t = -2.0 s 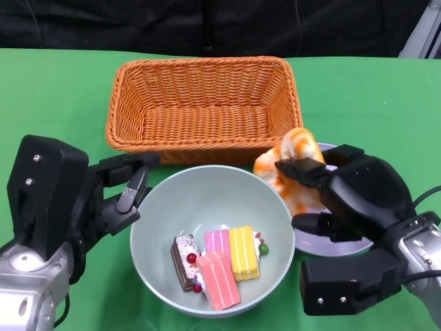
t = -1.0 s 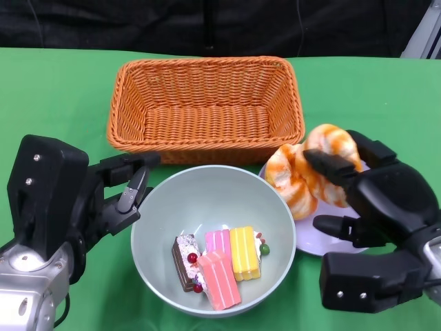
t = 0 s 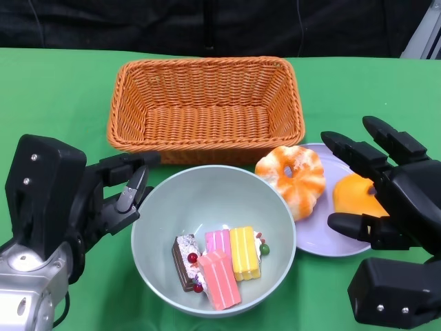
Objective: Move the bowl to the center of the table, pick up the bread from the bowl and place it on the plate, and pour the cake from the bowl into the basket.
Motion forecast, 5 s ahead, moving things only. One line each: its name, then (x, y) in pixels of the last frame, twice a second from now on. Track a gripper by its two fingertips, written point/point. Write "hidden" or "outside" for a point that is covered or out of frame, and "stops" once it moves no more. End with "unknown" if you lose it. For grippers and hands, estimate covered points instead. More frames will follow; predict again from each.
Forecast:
left black gripper: (152, 188)/(145, 167) (153, 187)/(145, 165) (151, 192)/(147, 168) (136, 225)/(161, 188) (87, 285)/(160, 238) (88, 301)/(157, 250) (97, 305)/(162, 259) (98, 300)/(163, 272) (95, 295)/(161, 273) (94, 290)/(157, 273) (101, 284)/(160, 273)
right black gripper: (328, 221)/(322, 134) (347, 218)/(331, 161) (364, 225)/(347, 186) (374, 267)/(393, 202) (370, 280)/(396, 210) (364, 281)/(385, 212) (354, 281)/(373, 212) (351, 279)/(370, 210) (345, 284)/(362, 215) (339, 283)/(358, 214) (328, 283)/(347, 214)

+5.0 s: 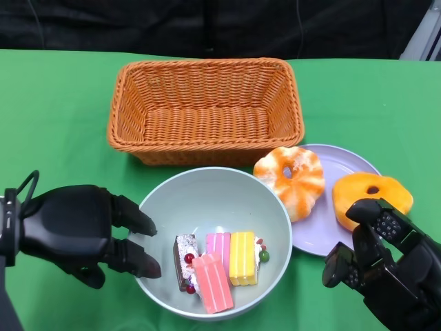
pale blue bowl: (210, 243) (211, 243) (213, 243) (212, 243) (216, 241) (219, 226) (215, 185) (210, 144) (212, 103) (232, 62) (239, 34)
chocolate cake slice: (187, 263) (187, 262) (189, 261) (187, 261) (189, 261) (194, 252) (194, 216) (195, 180) (201, 142) (225, 100) (229, 74)
salmon pink cake slice: (211, 283) (211, 281) (212, 282) (210, 281) (215, 280) (225, 262) (227, 216) (229, 171) (235, 122) (248, 86) hidden
magenta striped cake slice: (218, 257) (218, 256) (220, 257) (218, 257) (221, 254) (223, 241) (222, 202) (221, 163) (220, 132) hidden hidden
yellow cake slice: (245, 258) (245, 258) (246, 259) (245, 259) (248, 257) (249, 237) (249, 193) (249, 149) (253, 104) (264, 74) hidden
left black gripper: (101, 284)/(160, 273) (111, 282)/(165, 273) (124, 273)/(173, 266) (138, 274)/(177, 266) (147, 277)/(177, 270) (157, 272)/(183, 265) (163, 246)/(186, 228) (168, 219)/(189, 191) (181, 189)/(194, 151) (217, 138)/(207, 93) (233, 94)/(210, 46)
right black gripper: (328, 283)/(347, 214) (329, 283)/(347, 214) (327, 285)/(345, 215) (327, 285)/(345, 216) (329, 285)/(348, 215) (332, 285)/(351, 215) (335, 285)/(354, 216) (338, 284)/(357, 216) (340, 284)/(360, 217) (338, 286)/(357, 218) (334, 289)/(353, 221)

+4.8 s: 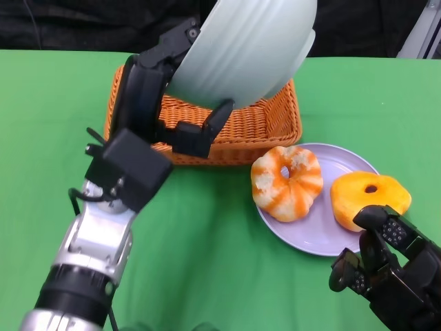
pale blue bowl: (240, 38) (239, 28) (231, 29) (226, 34) (215, 37) (198, 37) (188, 33) (197, 32) (210, 33) (200, 49) (182, 109)
chocolate cake slice: (231, 77) (226, 69) (218, 70) (209, 75) (190, 82) (166, 108) (147, 125) (143, 128) (143, 128) (143, 128) hidden
salmon pink cake slice: hidden hidden hidden hidden hidden (213, 120) (193, 125) (184, 129) (179, 133) (177, 134) hidden
left black gripper: (232, 102)/(213, 52) (235, 81)/(207, 38) (229, 73)/(197, 41) (221, 68)/(186, 47) (206, 60)/(169, 48) (185, 49)/(150, 50) (170, 40)/(138, 49) (180, 45)/(146, 48) (197, 54)/(158, 48) (184, 103)/(164, 65) (149, 186)/(161, 145)
right black gripper: (335, 288)/(354, 220) (333, 292)/(351, 223) (331, 293)/(350, 225) (332, 295)/(351, 226) (332, 296)/(351, 227) (332, 296)/(351, 227) (332, 297)/(351, 228) (332, 297)/(350, 227) (331, 297)/(349, 227) (331, 298)/(348, 228) (330, 299)/(346, 229)

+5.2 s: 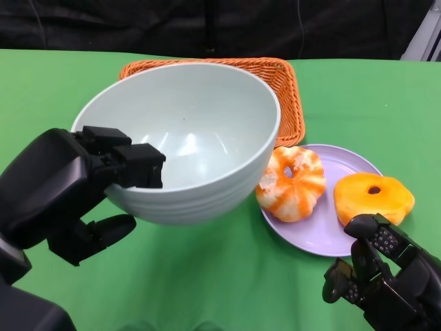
pale blue bowl: (177, 143) (170, 208) (156, 241) (158, 230) (161, 226) (158, 232) (157, 237) (156, 241) stops
left black gripper: (134, 221)/(158, 191) (110, 271)/(141, 255) (99, 297)/(125, 284) (110, 283)/(135, 272) (116, 279)/(140, 270) (112, 280)/(142, 277) (108, 260)/(142, 281) (103, 241)/(143, 285) (86, 243)/(122, 302) (83, 235)/(110, 292) (77, 234)/(107, 290)
right black gripper: (329, 299)/(345, 230) (329, 299)/(346, 230) (328, 300)/(345, 231) (329, 299)/(346, 230) (329, 299)/(346, 230) (330, 299)/(346, 230) (330, 299)/(346, 230) (330, 299)/(347, 230) (327, 306)/(344, 234) (336, 304)/(359, 232) (336, 305)/(359, 232)

